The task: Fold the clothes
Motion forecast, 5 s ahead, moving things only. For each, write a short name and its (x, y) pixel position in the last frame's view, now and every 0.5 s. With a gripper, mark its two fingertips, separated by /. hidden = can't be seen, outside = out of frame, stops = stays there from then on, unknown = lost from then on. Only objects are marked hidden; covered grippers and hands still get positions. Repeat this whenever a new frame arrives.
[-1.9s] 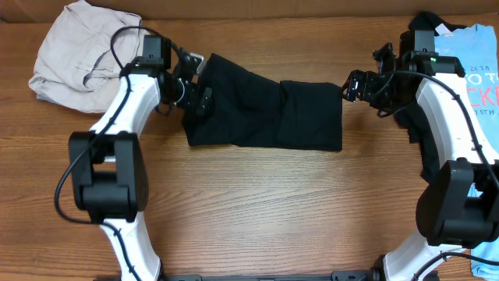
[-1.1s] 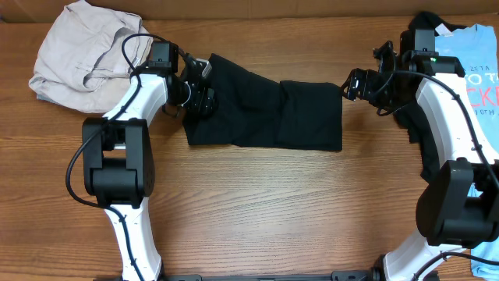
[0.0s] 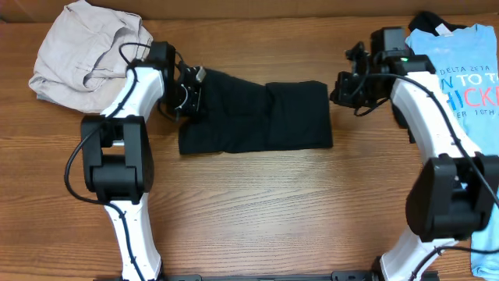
black garment: (253, 114) (224, 115) (235, 111) (248, 114) (253, 116) (257, 118) (257, 118) (257, 118) (270, 107) (275, 104) (275, 105)
robot's left gripper: (205, 111)/(205, 111) (190, 99)/(190, 99) (220, 89)/(220, 90) (257, 96)/(257, 96) (261, 102)/(294, 116) (254, 41)/(295, 55) (151, 21)/(196, 16) (148, 30)/(191, 25) stops
robot's right gripper: (328, 99)/(329, 99) (302, 118)/(302, 118) (291, 125)/(291, 125) (297, 119)/(298, 119) (375, 60)/(390, 66) (357, 67)/(375, 73) (260, 85)/(290, 74) (247, 103)/(266, 93) (285, 81)/(285, 81) (298, 82)/(327, 84) (265, 104)/(292, 101)

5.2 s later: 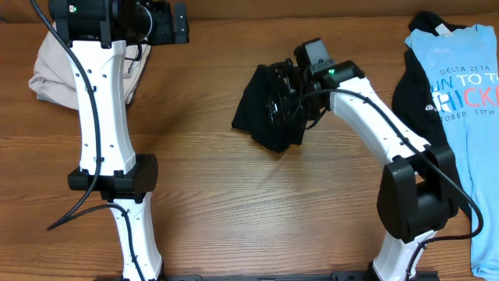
black garment: (275, 105) (274, 106) (288, 122) (288, 122) (288, 122) (290, 121) (294, 120) (293, 121) (293, 121) (293, 121) (283, 117)
robot's left gripper: (145, 33)/(189, 28) (145, 34)/(188, 29) (144, 33)/(188, 29) (144, 32)/(188, 29) (144, 32)/(188, 29) (144, 32)/(188, 29) (144, 32)/(188, 29) (183, 50)/(222, 51) (264, 99)/(289, 119) (251, 117)/(274, 140) (215, 102)/(242, 123)
robot's right gripper: (267, 118)/(292, 116) (298, 127)/(298, 127) (309, 154)/(335, 160) (293, 104)/(318, 103) (288, 95)/(303, 93) (305, 87)/(305, 87) (341, 82)/(368, 89) (332, 99)/(361, 110) (353, 102)/(381, 117) stops

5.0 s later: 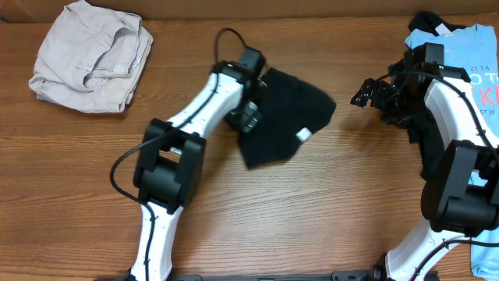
black garment: (283, 117) (249, 119) (249, 117) (248, 116) (244, 113) (228, 86) (171, 43) (90, 39) (70, 43) (64, 45) (62, 47)
robot's left gripper: (215, 102)/(242, 123) (207, 88)/(236, 108) (255, 114)/(276, 142) (249, 120)/(266, 144) (253, 125)/(253, 126) (235, 82)/(236, 83) (157, 30)/(158, 30) (55, 2)/(57, 2) (60, 40)/(61, 40) (34, 39)/(35, 39) (48, 34)/(49, 34)

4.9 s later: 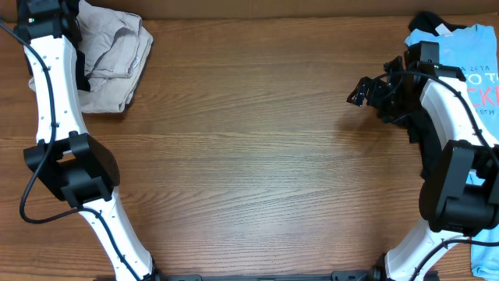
black garment: (58, 47) (74, 48) (80, 48) (86, 48) stops
robot's left gripper: (44, 32)/(45, 31) (71, 37)/(93, 35) (99, 19)/(139, 18) outside (79, 43)/(111, 35) (78, 44)/(111, 36) outside outside outside/(57, 13) (6, 44)/(65, 31) (6, 44)/(65, 31)
robot's right gripper: (349, 101)/(377, 114) (349, 99)/(377, 113) (349, 100)/(377, 114) (348, 102)/(377, 116) (348, 105)/(377, 119) (348, 106)/(377, 119) (381, 50)/(419, 61) (426, 35)/(469, 53) (427, 38)/(474, 60) (431, 32)/(485, 52) (385, 79)/(429, 87)

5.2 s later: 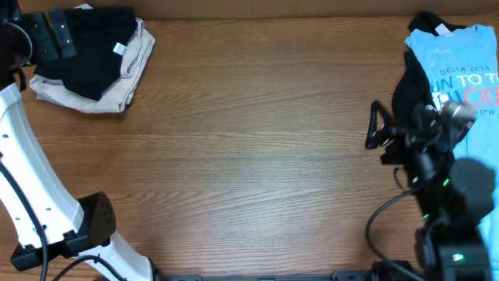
robot's left gripper: (6, 44)/(65, 31) (6, 44)/(65, 31) (6, 44)/(65, 31) (6, 44)/(65, 31) (6, 44)/(65, 31) (22, 62)/(78, 50) (98, 149)/(150, 148) (119, 148)/(165, 146) (132, 153)/(174, 153) (127, 161)/(170, 160) (132, 166)/(173, 165)
robot's right gripper: (374, 104)/(415, 107) (354, 146)/(390, 146) (352, 158)/(387, 158) stops

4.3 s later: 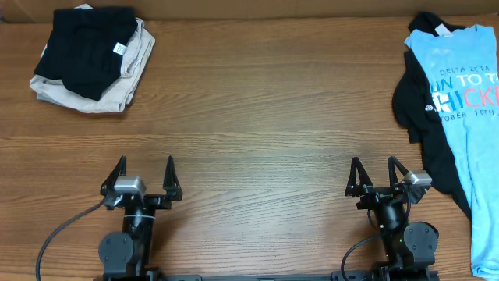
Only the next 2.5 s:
robot's left gripper: (126, 157)/(170, 157) (132, 166)/(173, 165) stops

